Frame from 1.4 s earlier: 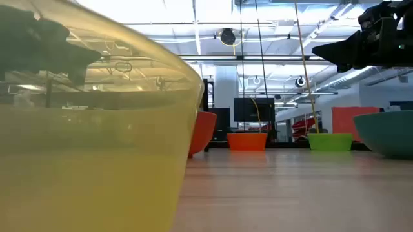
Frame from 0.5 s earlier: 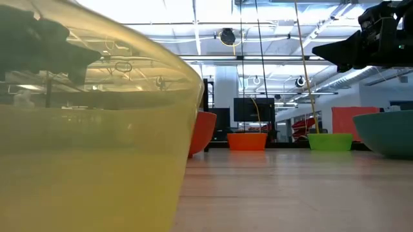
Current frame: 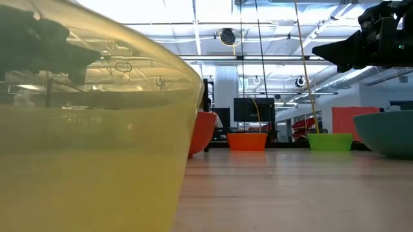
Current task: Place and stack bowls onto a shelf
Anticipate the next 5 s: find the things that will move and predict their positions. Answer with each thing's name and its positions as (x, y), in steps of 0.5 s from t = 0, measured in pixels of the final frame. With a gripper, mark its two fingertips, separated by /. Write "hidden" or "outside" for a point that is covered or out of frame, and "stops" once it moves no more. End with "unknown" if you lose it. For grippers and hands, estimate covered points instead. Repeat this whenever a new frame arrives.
robot's left gripper: (101, 56)/(100, 55) (101, 57)/(100, 55) (101, 56)/(100, 55) (102, 44)/(101, 43) (104, 29)/(104, 29) (116, 34)/(116, 32) (115, 27)/(113, 19) (115, 41)/(111, 34) (127, 26)/(126, 24) (135, 45)/(126, 39) (137, 86)/(126, 85)
robot's right gripper: (316, 57)/(316, 57) (316, 57)/(316, 57) (316, 57)/(316, 57) (316, 56)/(316, 56) (320, 25)/(320, 25) (320, 25)/(320, 25) (320, 24)/(320, 24) (321, 20)/(321, 20) stops

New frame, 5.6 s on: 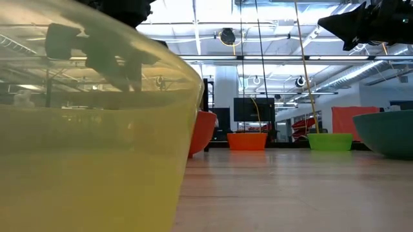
orange-red bowl: (173, 133) (173, 133) (176, 133) (177, 133) (168, 98) (141, 39) (104, 54) (98, 79) (104, 80) (99, 79) (96, 78)
robot's left gripper: (140, 92)/(128, 93) (144, 108)/(132, 109) (162, 115)/(152, 116) (160, 139)/(154, 140) (156, 98)/(156, 98) (143, 39)/(142, 39) (116, 61)/(116, 61) (112, 88)/(113, 88) (114, 93)/(117, 93) (107, 92)/(111, 92) (116, 80)/(120, 80)
robot's right gripper: (321, 20)/(321, 20) (321, 20)/(321, 20) (321, 20)/(321, 20) (321, 18)/(321, 18) (321, 17)/(321, 17) (321, 16)/(321, 16) (322, 15)/(322, 15) (322, 15)/(322, 15) (324, 9)/(324, 9) stops

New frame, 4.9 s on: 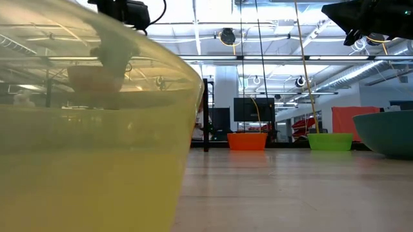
robot's left gripper: (116, 81)/(121, 81) (95, 69)/(99, 65) (95, 67)/(97, 66) (99, 69)/(101, 69) (96, 62)/(99, 62) (89, 32)/(92, 26) (62, 19)/(67, 12) (19, 48)/(29, 44) (9, 84)/(20, 81) (7, 103)/(18, 101) (5, 129)/(15, 127)

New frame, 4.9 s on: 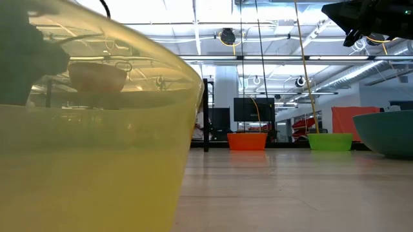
orange-red bowl: (97, 77) (97, 77) (97, 77) (97, 77) (97, 77) (97, 77) (97, 77) (94, 76) (91, 76) stops
blue bowl: hidden hidden hidden (52, 23) (86, 19) (102, 45) (100, 51) (96, 57) (91, 62) (88, 67) (88, 67)
robot's left gripper: (4, 124)/(14, 122) (5, 133)/(8, 133) (28, 70)/(28, 70) (87, 4)/(88, 4) (110, 12)/(110, 12) (122, 36)/(122, 36) (117, 47)/(118, 47) (107, 62)/(108, 62) (106, 62)/(109, 61) (120, 34)/(123, 31) outside

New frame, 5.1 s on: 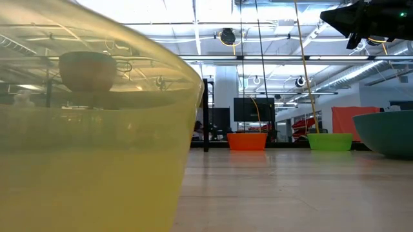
maroon bowl: hidden hidden hidden hidden hidden hidden hidden hidden (103, 25) (98, 33) (91, 46)
robot's left gripper: outside outside outside outside outside outside outside outside (90, 23)/(90, 23) (74, 27)/(74, 27) (67, 39)/(67, 39)

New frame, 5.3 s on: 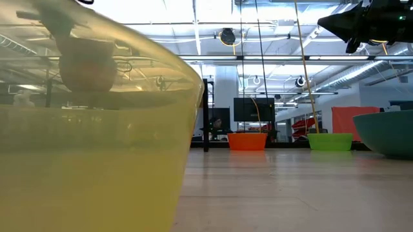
orange-red bowl: (88, 76) (88, 76) (92, 76) (95, 76) stops
blue bowl: (88, 67) (88, 67) (90, 66) (93, 66) (95, 68) stops
maroon bowl: (86, 53) (88, 63) (89, 60) (91, 59) (94, 64) stops
robot's left gripper: (65, 49)/(65, 49) (68, 63)/(70, 63) (82, 48)/(86, 48) (86, 39)/(90, 38) (75, 49)/(79, 48) (77, 57)/(81, 57) (84, 41)/(87, 41) (87, 41)/(87, 41) (90, 41)/(90, 41) (91, 44)/(91, 44) (92, 48)/(92, 48)

